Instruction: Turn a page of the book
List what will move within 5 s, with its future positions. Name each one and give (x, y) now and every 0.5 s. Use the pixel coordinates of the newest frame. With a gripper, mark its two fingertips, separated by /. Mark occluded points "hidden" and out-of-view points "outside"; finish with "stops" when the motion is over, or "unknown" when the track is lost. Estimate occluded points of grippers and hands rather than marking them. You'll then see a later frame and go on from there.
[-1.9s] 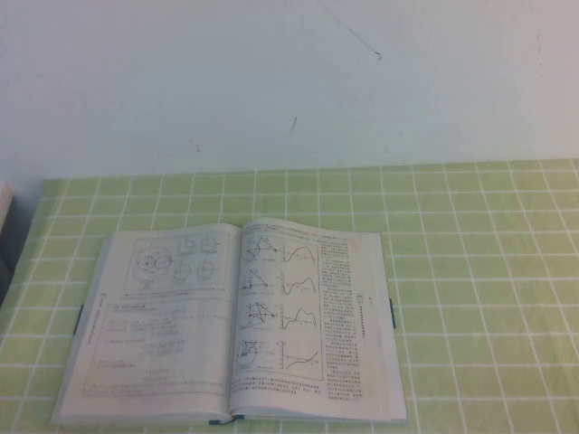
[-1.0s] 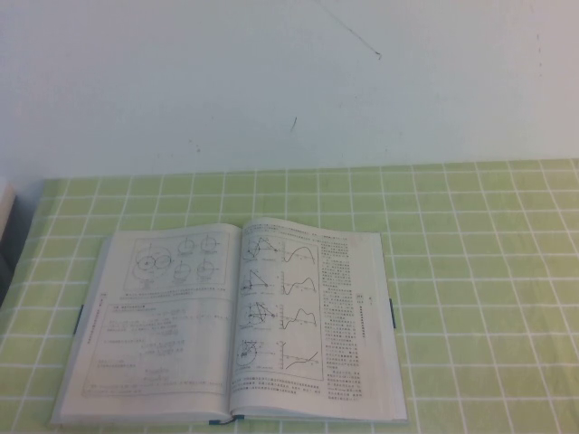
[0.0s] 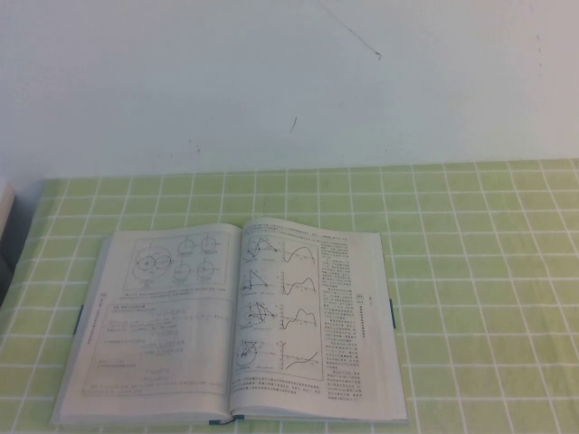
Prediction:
printed book page: (314, 318) (314, 318) (314, 318) (314, 318) (314, 318) (314, 318) (314, 318) (311, 316) (296, 306) (280, 295) (287, 290)
robot's left gripper: outside outside outside (62, 320)/(62, 320) (104, 303)/(104, 303) (115, 312)/(115, 312) (115, 307)/(115, 307) (115, 306)/(115, 306) (114, 305)/(114, 305) (114, 304)/(115, 304) (121, 310)/(121, 310)
robot's right gripper: outside outside outside outside (455, 296)/(456, 296) (372, 275)/(389, 268) (363, 319)/(381, 319) (358, 331)/(378, 333) (348, 327)/(367, 332) (324, 302)/(339, 310) (299, 237)/(309, 248)

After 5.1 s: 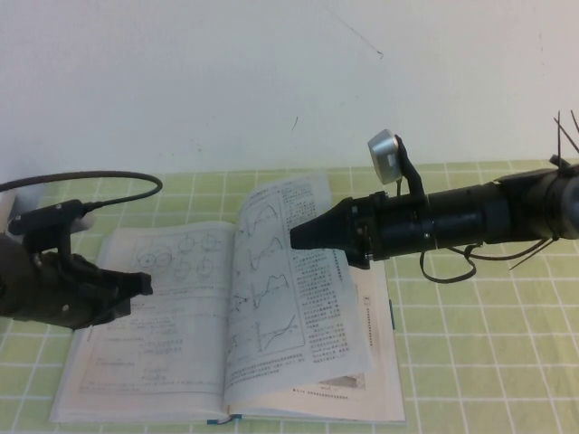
printed book page: (291, 289) (267, 276) (270, 276) (264, 274) (256, 271) (196, 297) (154, 321) stops
robot's left gripper: (125, 305)/(125, 305) (220, 328)/(220, 328) (253, 414)/(254, 414) (310, 421)/(310, 421) (301, 372)/(301, 372) (243, 328)/(243, 328) (220, 295)/(220, 295) (236, 298)/(236, 298) (134, 233)/(134, 233) (40, 188)/(40, 188) (43, 225)/(43, 225)
robot's right gripper: (292, 240)/(302, 251) (260, 224)/(269, 235) (261, 234)/(271, 243) (261, 235)/(271, 245) (260, 233)/(270, 245) (247, 176)/(257, 190) (320, 267)/(321, 266) (449, 224)/(449, 224) outside outside outside

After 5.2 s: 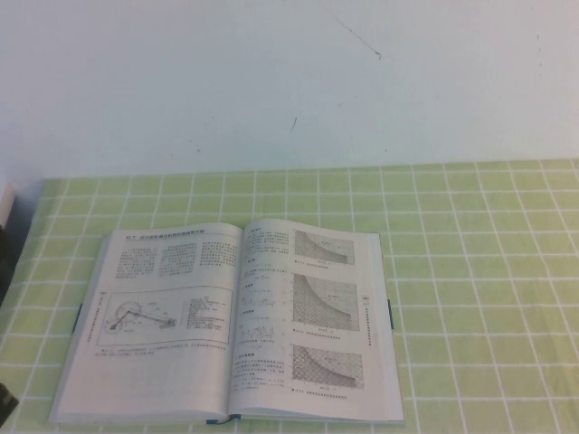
robot's left gripper: (5, 230)/(5, 230) (21, 294)/(21, 294) (57, 314)/(57, 314) outside (4, 401)/(4, 401) outside outside stops

